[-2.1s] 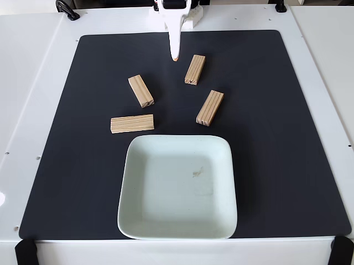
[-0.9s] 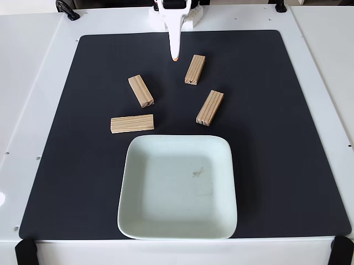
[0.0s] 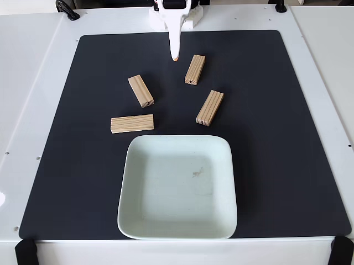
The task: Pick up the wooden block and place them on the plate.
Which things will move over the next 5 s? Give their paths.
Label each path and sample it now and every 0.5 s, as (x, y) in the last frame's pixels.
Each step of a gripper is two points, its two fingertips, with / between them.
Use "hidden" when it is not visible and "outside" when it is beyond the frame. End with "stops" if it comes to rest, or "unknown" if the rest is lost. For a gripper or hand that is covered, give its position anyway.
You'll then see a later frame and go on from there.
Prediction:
gripper: (175, 61)/(175, 61) (175, 61)/(175, 61) (174, 61)/(174, 61) (174, 61)/(174, 61) (175, 61)/(175, 61) (176, 59)/(176, 59) (199, 45)/(199, 45) (197, 60)/(197, 60) (192, 89)/(219, 94) (197, 95)/(229, 102) (202, 107)/(235, 114)

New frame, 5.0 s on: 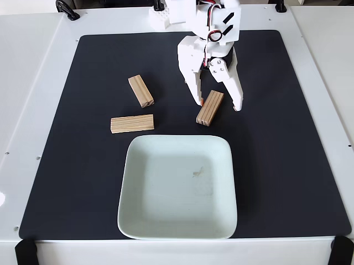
wooden block: (210, 108) (210, 108) (210, 108) (205, 107) (209, 77) (205, 59) (176, 123) (163, 183) (168, 198) (173, 203) (178, 207)
gripper: (202, 107)/(235, 114) (201, 107)/(234, 115) (200, 109)/(231, 118) (200, 109)/(208, 112) (207, 97)/(216, 99) (205, 29)/(211, 25) (173, 125)/(176, 125) (164, 196)/(163, 199) (176, 194)/(176, 199) (175, 191)/(174, 207) (182, 148)/(183, 159)

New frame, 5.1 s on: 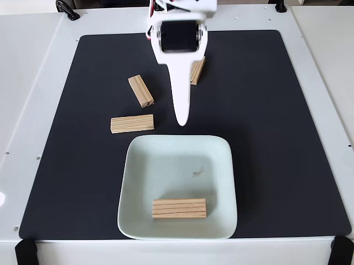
gripper: (181, 130)/(181, 135) (169, 82)/(169, 83) (155, 67)/(155, 67) (140, 50)/(140, 50) (126, 71)/(126, 71) (131, 75)/(131, 75) (140, 75)/(120, 84) (146, 73)/(126, 82) (149, 79)/(129, 88) (149, 85)/(130, 94) (150, 85)/(138, 91)

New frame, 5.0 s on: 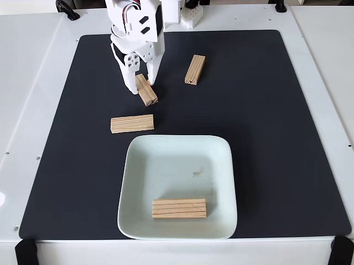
wooden block: (179, 208) (179, 208) (179, 208) (179, 208) (179, 208) (179, 208) (179, 205) (179, 200) (179, 195) stops
wooden block: (145, 90) (146, 88) (148, 55) (140, 117) (167, 174) (176, 188) (179, 204) (180, 217) (179, 213) stops
gripper: (151, 85)/(136, 92) (150, 85)/(142, 89) (149, 55)/(144, 56) (138, 114)/(135, 113) (167, 176)/(166, 179) (175, 190)/(176, 195) (176, 193)/(176, 198) (176, 194)/(176, 207) (175, 181)/(176, 190) (176, 96)/(176, 96) (143, 89)/(143, 89)

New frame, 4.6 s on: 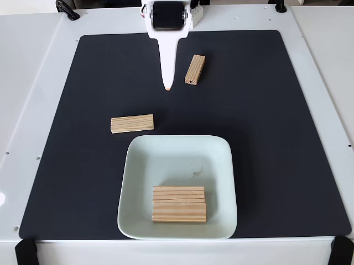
gripper: (168, 90)/(168, 90) (135, 97)/(135, 97) (127, 109)/(127, 109) (121, 109)/(118, 123) (125, 108)/(123, 121) (126, 111)/(124, 125) (126, 111)/(123, 125) (121, 113)/(118, 127) (125, 116)/(122, 131) (126, 118)/(124, 132) (127, 119)/(126, 132)

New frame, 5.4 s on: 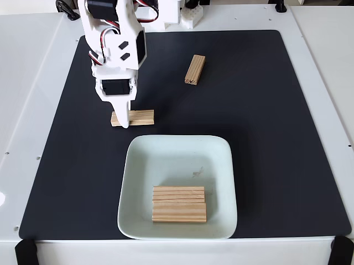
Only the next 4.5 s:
wooden block: (133, 118) (150, 138) (167, 158) (174, 171) (178, 182) (180, 195) (179, 200) stops
gripper: (127, 118)/(126, 125) (144, 85)/(144, 89) (159, 145)/(157, 150) (172, 179)/(171, 185) (177, 180)/(176, 185) (171, 180)/(165, 200) (170, 152)/(165, 166) (197, 58)/(197, 58) (186, 56)/(186, 57) (189, 42)/(189, 42)

